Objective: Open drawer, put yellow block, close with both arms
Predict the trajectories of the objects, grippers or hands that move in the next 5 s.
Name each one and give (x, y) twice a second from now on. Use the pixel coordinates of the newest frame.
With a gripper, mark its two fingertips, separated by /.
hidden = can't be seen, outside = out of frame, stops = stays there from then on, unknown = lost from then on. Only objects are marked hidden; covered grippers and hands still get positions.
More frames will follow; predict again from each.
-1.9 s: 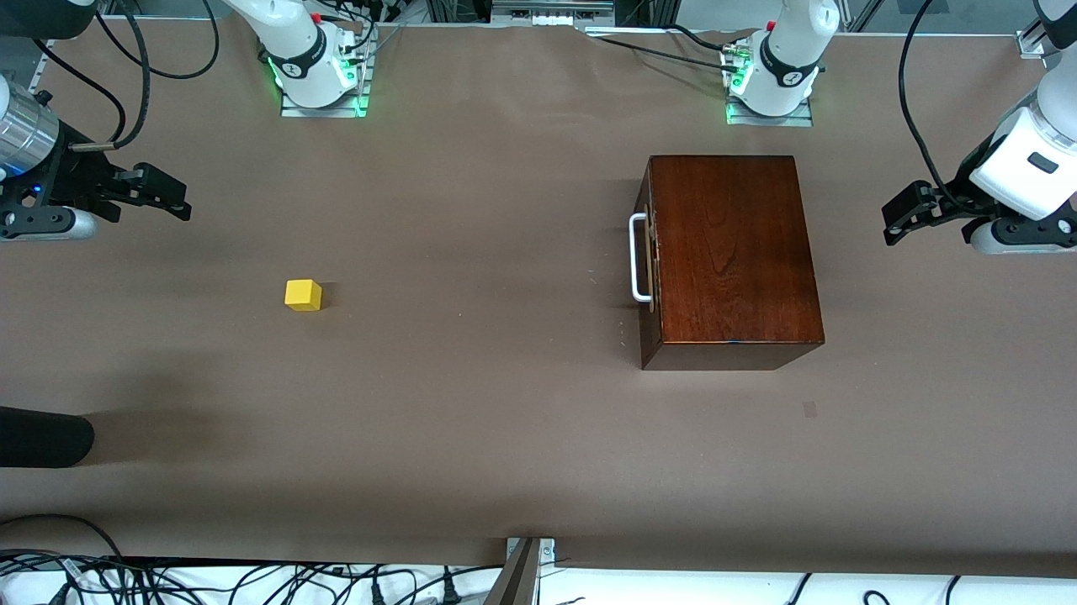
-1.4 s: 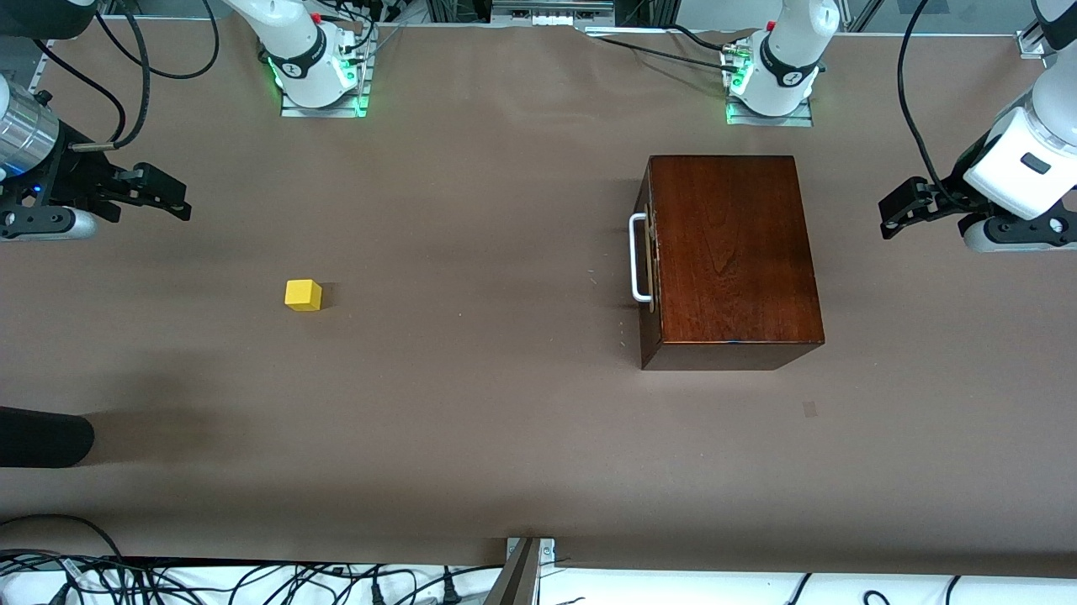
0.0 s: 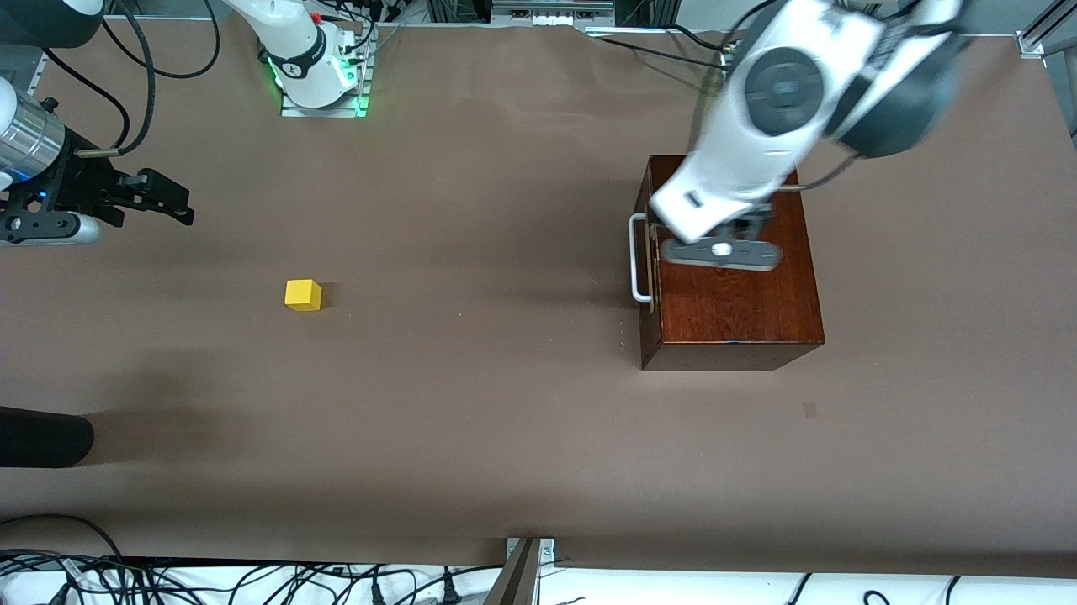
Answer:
wooden drawer with white handle: (719, 259) (719, 259) (719, 259) (719, 259) (718, 259) (713, 259) (700, 259) (675, 259) (654, 259) stops
robot's left gripper: (663, 227)/(724, 232) (595, 251)/(649, 251) (594, 256)/(643, 255) (596, 252)/(643, 253) (593, 255)/(639, 255) (588, 256)/(633, 254) (573, 257)/(618, 254) (546, 256)/(590, 253) (524, 255)/(569, 251) (519, 255)/(564, 250) (513, 241)/(559, 237)

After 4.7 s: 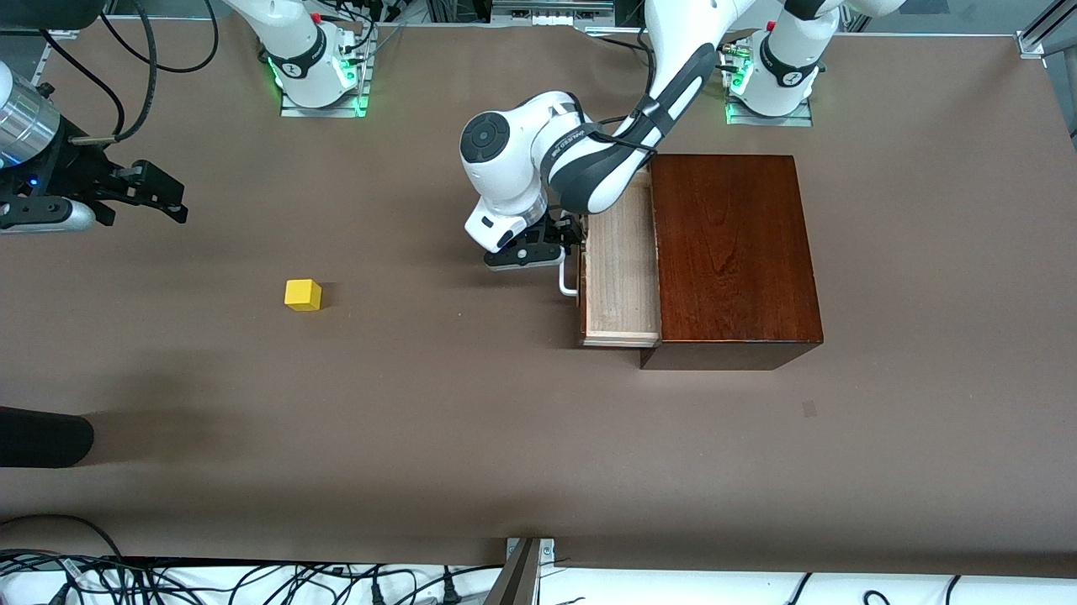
yellow block: (303, 296) (303, 296) (303, 296) (303, 296) (303, 296) (303, 296) (303, 296) (303, 296) (303, 297) (329, 283) (410, 245)
robot's left gripper: (520, 253)/(565, 249) (512, 234)/(558, 230) (552, 215)/(607, 213) (711, 241)/(776, 252) (814, 232)/(880, 241) (849, 186)/(915, 196) (872, 214)/(943, 223) (888, 219)/(960, 227) (889, 210)/(963, 218) stops
robot's right gripper: (115, 220)/(182, 217) (133, 245)/(195, 244) (174, 270)/(230, 269) (214, 296)/(264, 296) (247, 305)/(293, 304) (264, 306)/(308, 306) (272, 301)/(315, 300) (283, 300)/(311, 300) (285, 306)/(311, 305) (299, 286)/(329, 280) (379, 255)/(410, 241)

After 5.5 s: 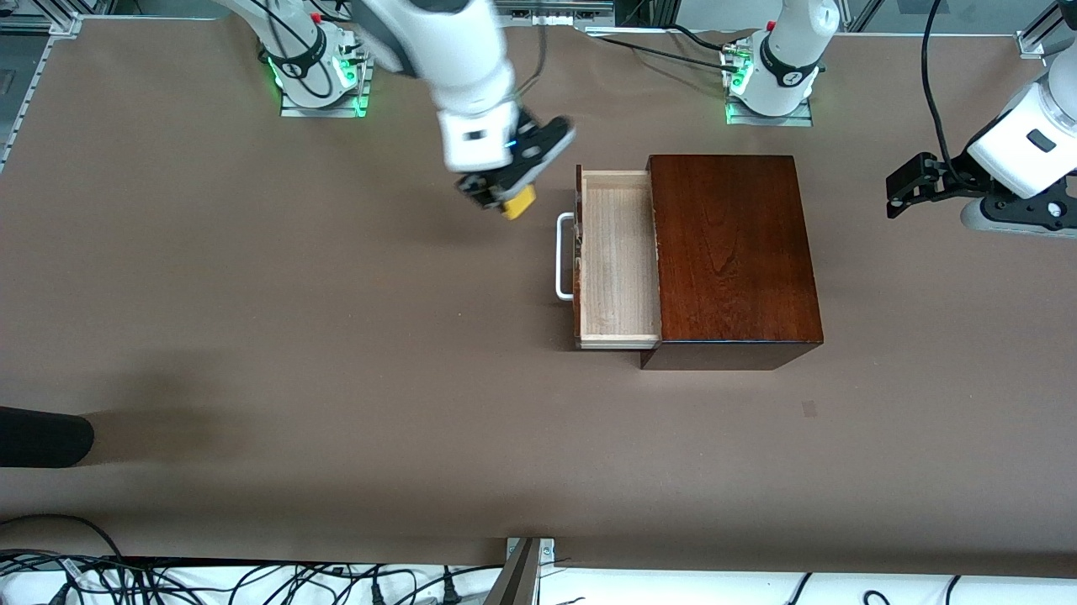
yellow block: (517, 200) (590, 203) (612, 205) (606, 216) (602, 225) (601, 234) stops
robot's left gripper: (892, 210)/(967, 217) (892, 210)/(966, 217) (892, 211)/(966, 218) (892, 211)/(966, 218) (892, 211)/(966, 219) (892, 211)/(966, 219) (892, 211)/(967, 219) (891, 213)/(965, 220) (801, 194)/(864, 219) (641, 184)/(669, 234) (539, 182)/(540, 234)
robot's right gripper: (499, 208)/(523, 186) (586, 216)/(601, 190) (619, 216)/(626, 192) (612, 226)/(615, 202) (608, 237)/(610, 213) (606, 245)/(608, 222) (604, 256)/(608, 221) (569, 226)/(587, 179) (353, 259)/(410, 211) (149, 215)/(227, 194) (113, 193)/(182, 188)

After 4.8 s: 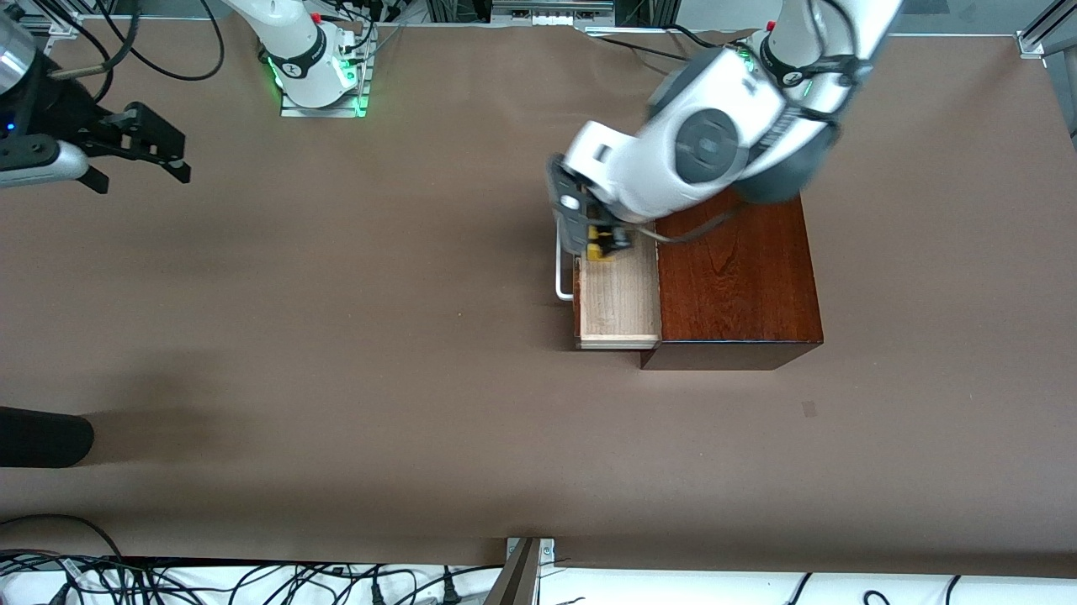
yellow block: (601, 242) (601, 242) (606, 243) (612, 243) (617, 244) (627, 244) hidden hidden hidden hidden hidden
wooden drawer with white handle: (644, 259) (644, 259) (651, 259) (657, 259) (663, 259) (673, 259) (706, 259) (715, 259) stops
robot's left gripper: (578, 185)/(591, 239) (519, 188)/(512, 234) (545, 220)/(538, 263) (567, 219)/(560, 263) (577, 220)/(573, 265) (583, 220)/(582, 264) (615, 222)/(618, 266) (624, 220)/(629, 265) (626, 220)/(632, 265) (589, 211)/(599, 259) (703, 264)/(741, 312)
robot's right gripper: (110, 187)/(185, 178) (117, 209)/(184, 207) (109, 218)/(176, 217) (108, 221)/(175, 221) (109, 220)/(176, 219) (111, 218)/(179, 213) stops

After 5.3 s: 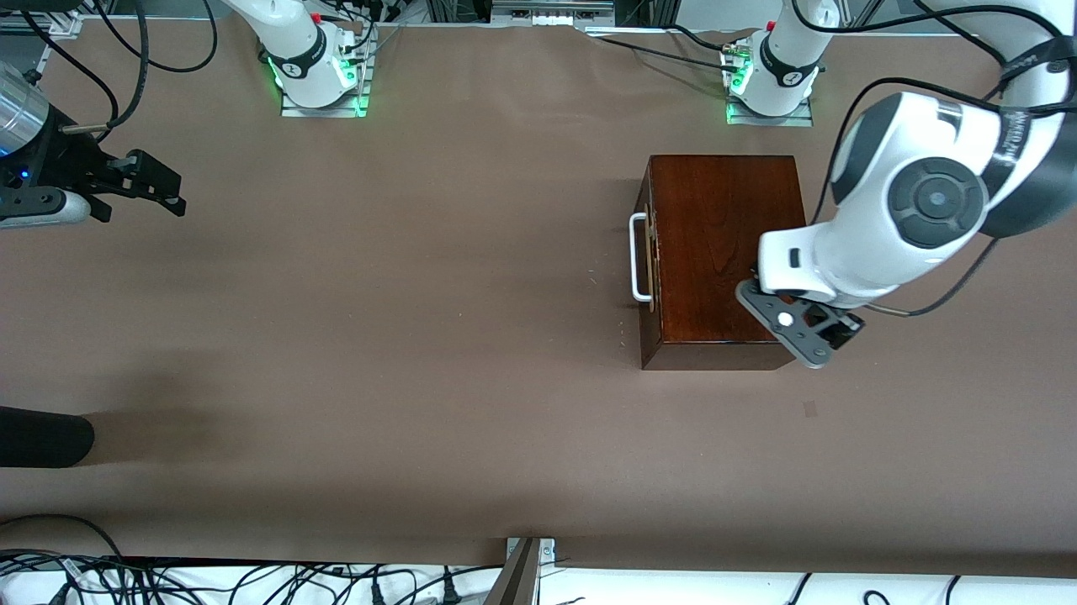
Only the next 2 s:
robot's left gripper: (763, 288)/(809, 332) (823, 290)/(888, 313) (884, 250)/(955, 248) (908, 219)/(976, 213) (907, 222)/(973, 216)

